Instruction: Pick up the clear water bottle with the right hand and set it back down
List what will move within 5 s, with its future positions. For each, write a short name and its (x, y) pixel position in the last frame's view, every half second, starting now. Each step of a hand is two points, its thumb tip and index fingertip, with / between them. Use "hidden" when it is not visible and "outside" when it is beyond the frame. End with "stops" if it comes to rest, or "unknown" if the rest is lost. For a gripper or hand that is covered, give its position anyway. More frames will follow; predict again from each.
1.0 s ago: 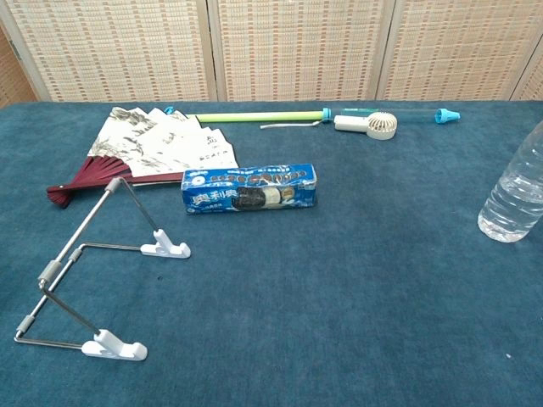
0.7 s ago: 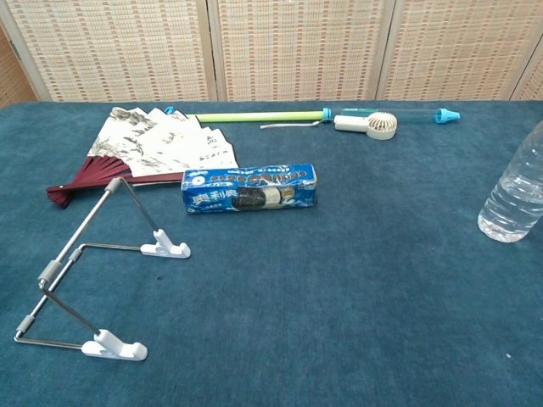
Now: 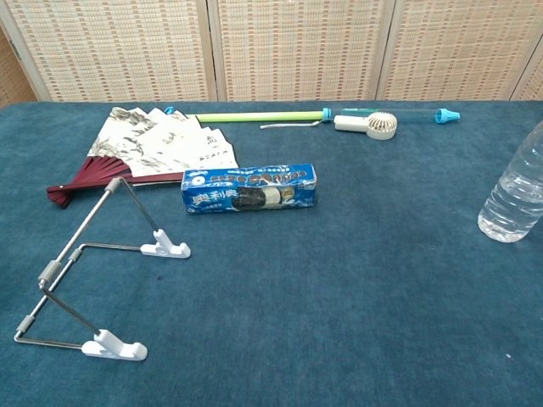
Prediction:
clear water bottle: (520, 187) (520, 187) (520, 187) (520, 187) (520, 185) (528, 164) hidden hidden (534, 188) hidden (541, 173)
right hand: outside outside outside (534, 177)/(526, 121) (516, 184)/(497, 141) (537, 143)/(524, 130) outside outside outside outside outside

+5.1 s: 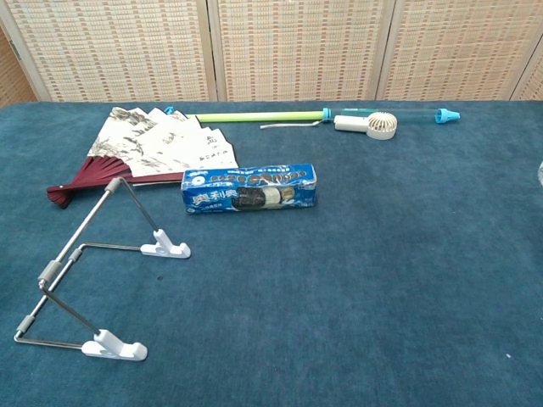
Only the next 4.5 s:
clear water bottle: (541, 173) (538, 181) hidden (534, 168) (539, 194) (522, 178) (521, 190) (521, 201) stops
right hand: outside outside outside outside outside (532, 160)/(515, 144) (529, 167)/(510, 147) (523, 181)/(502, 151) outside outside

